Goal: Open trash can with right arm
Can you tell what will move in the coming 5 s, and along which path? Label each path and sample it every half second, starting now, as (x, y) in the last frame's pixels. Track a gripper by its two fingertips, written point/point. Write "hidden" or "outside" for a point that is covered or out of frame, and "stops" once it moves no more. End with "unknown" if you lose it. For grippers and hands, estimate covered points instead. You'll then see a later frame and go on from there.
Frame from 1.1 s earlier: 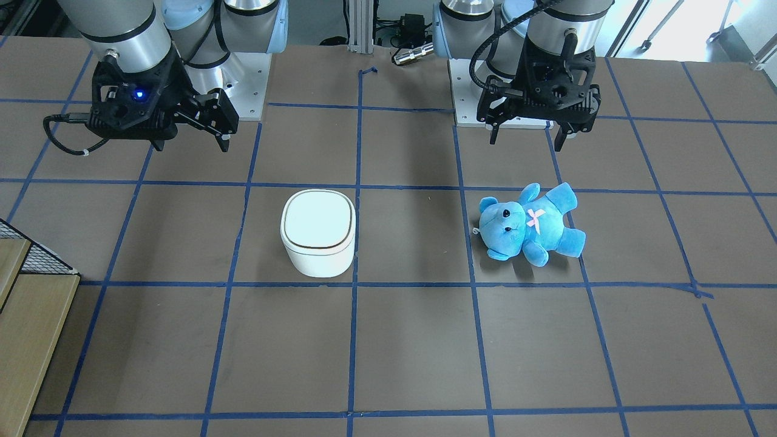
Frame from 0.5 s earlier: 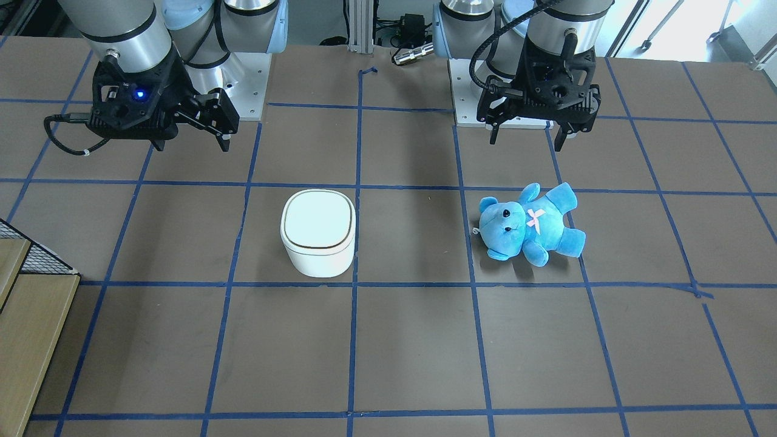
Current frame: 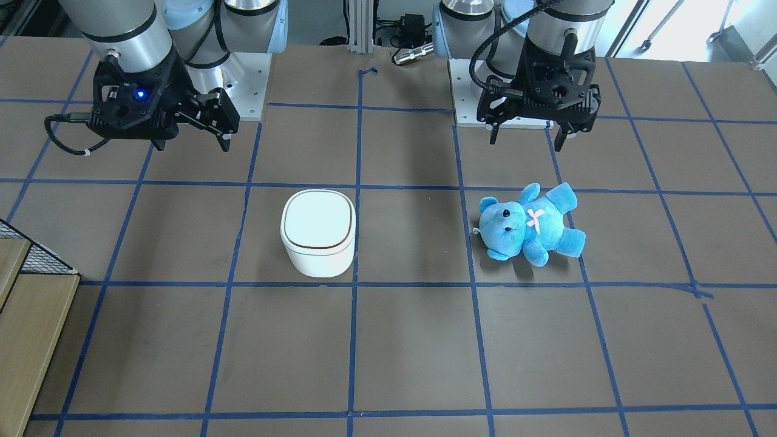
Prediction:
robot's right gripper: (224, 147)/(164, 145) (223, 148)/(164, 146) (224, 147)/(164, 145) (225, 148)/(166, 146) (227, 148)/(168, 146) (231, 154)/(180, 149) (237, 166)/(212, 164) (255, 182)/(255, 182) (277, 206)/(276, 206) (285, 217)/(284, 217) (287, 218)/(286, 218)

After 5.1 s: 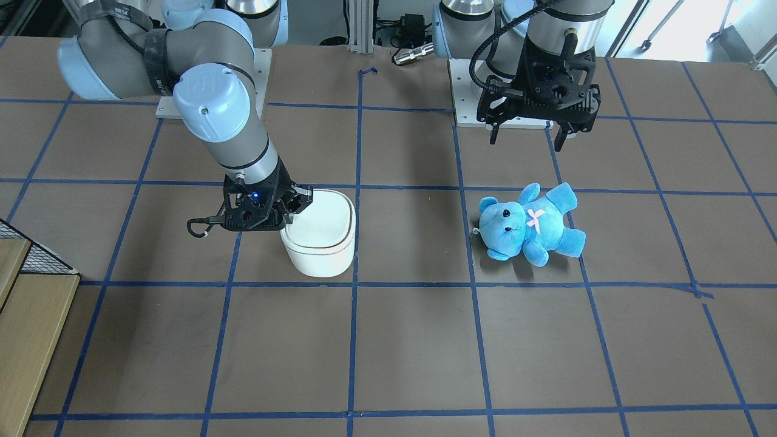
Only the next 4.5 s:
robot's right gripper: (287, 218)/(287, 218) (288, 218)/(286, 218) (294, 209)/(272, 210) (276, 192)/(222, 190) (239, 164)/(181, 160) (233, 150)/(174, 145) stops

